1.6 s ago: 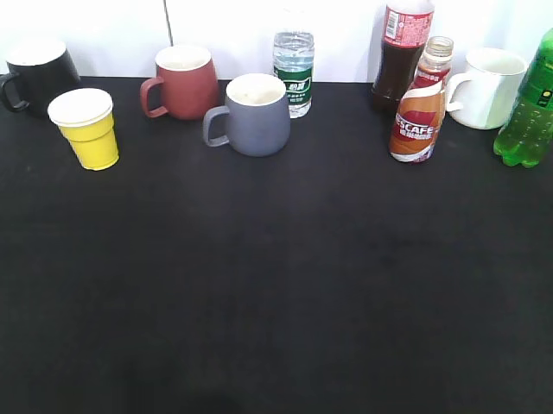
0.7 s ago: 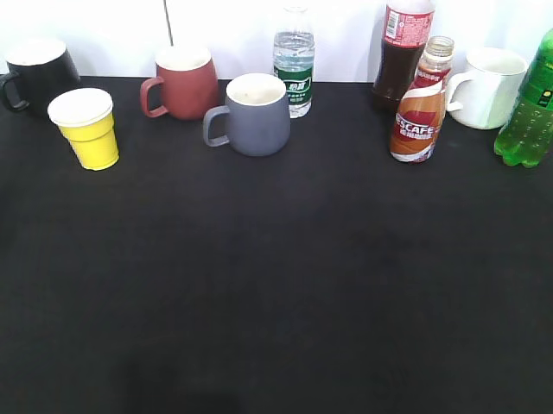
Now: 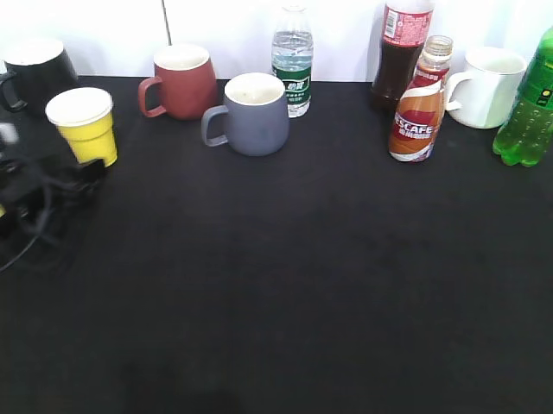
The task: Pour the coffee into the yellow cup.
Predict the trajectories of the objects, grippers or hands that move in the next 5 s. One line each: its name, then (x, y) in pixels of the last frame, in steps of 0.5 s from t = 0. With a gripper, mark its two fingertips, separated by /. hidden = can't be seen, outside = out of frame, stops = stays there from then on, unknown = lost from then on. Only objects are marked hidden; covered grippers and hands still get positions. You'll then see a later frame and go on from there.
yellow paper cup: (86, 128) (149, 127) (205, 127) (224, 136) (243, 145) (255, 151) (268, 152) (349, 157) (388, 170) (392, 173) (392, 173)
Nescafe coffee bottle: (421, 103) (421, 103) (421, 103) (421, 102) (421, 102) (422, 100) (432, 89) (483, 35) (497, 35) (488, 47) (481, 55)
robot's left gripper: (57, 163)/(101, 165) (110, 143)/(135, 150) (247, 152)/(265, 172) (269, 168)/(285, 192) (269, 168)/(285, 192) (269, 168)/(285, 192) (269, 168)/(285, 192) (344, 172)/(359, 202) (401, 194)/(418, 231) stops
robot's right gripper: outside outside outside outside (435, 153)/(482, 148) (394, 120)/(434, 112) (389, 119)/(420, 112) (428, 81)/(469, 48) (456, 57)/outside (459, 60)/outside (459, 61)/(475, 2)

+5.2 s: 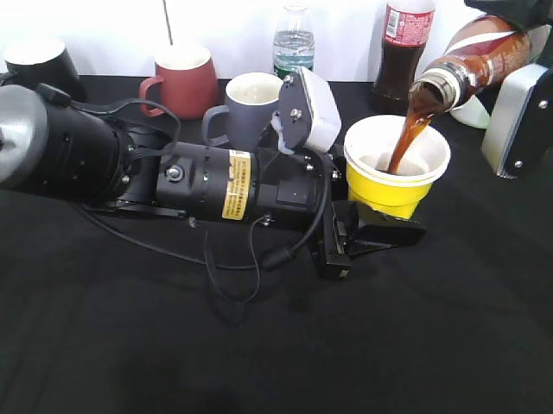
yellow paper cup: (392, 173) (393, 172) (363, 136) (227, 80) (132, 77) (129, 109) (126, 135) stops
Nescafe coffee bottle: (481, 58) (484, 54) (491, 46) (500, 38) (492, 49) (473, 70) (454, 90) (444, 98) (433, 106) (429, 109) (429, 109)
robot's left gripper: (400, 194)/(417, 231) (400, 203)/(415, 242) (403, 176)/(424, 210) (200, 61)/(222, 75) (142, 113)/(166, 123) (134, 145)/(167, 156) (107, 164)/(146, 176) (115, 167)/(149, 182) (54, 187)/(99, 185) outside outside
robot's right gripper: (459, 61)/(474, 2) (465, 56)/outside (439, 64)/(478, 15) (438, 52)/(479, 36) (446, 52)/(486, 44) (447, 53)/(487, 46) (403, 125)/(437, 116) (400, 141)/(441, 133) (479, 133)/(530, 128) outside outside

